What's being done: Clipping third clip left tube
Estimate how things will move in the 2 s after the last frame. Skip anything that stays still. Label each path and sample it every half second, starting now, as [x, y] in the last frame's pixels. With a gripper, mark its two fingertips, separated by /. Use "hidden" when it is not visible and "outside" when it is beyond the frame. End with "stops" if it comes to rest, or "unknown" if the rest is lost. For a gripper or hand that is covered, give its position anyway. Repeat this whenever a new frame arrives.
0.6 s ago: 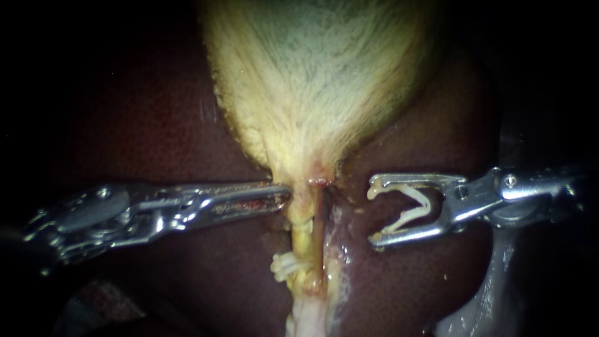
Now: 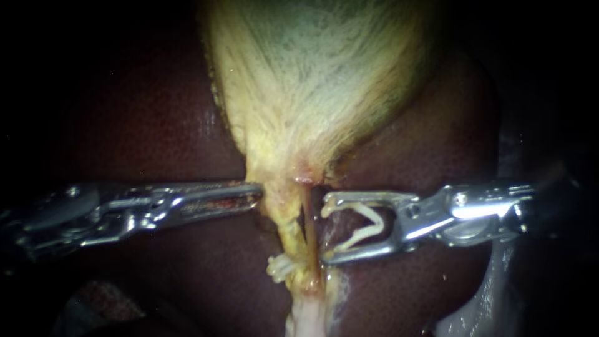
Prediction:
white surgical clip: [355, 226] [323, 227] [291, 229] [284, 237] [277, 244]
right gripper: [326, 198]/[324, 259] [297, 202]/[294, 258] [268, 206]/[265, 257] [260, 213]/[258, 264] [252, 220]/[251, 271]

